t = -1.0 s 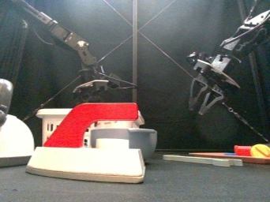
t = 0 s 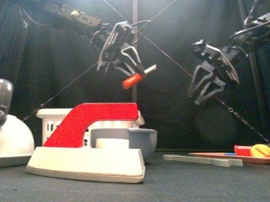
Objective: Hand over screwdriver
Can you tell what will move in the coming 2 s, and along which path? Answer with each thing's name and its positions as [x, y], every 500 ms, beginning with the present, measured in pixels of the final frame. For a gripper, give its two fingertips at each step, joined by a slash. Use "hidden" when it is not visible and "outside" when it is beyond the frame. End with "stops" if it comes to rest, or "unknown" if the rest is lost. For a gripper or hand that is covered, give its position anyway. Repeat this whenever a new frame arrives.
orange-handled screwdriver: [138, 78] [153, 64] [164, 54] [169, 52] [172, 52]
left gripper: [144, 74]/[137, 78] [157, 59]/[151, 65] [167, 47]/[163, 56] [172, 45]/[168, 53] [174, 44]/[170, 53]
right gripper: [189, 97]/[197, 104] [184, 69]/[186, 81] [178, 54]/[179, 68] [173, 53]/[175, 65] [172, 55]/[173, 64]

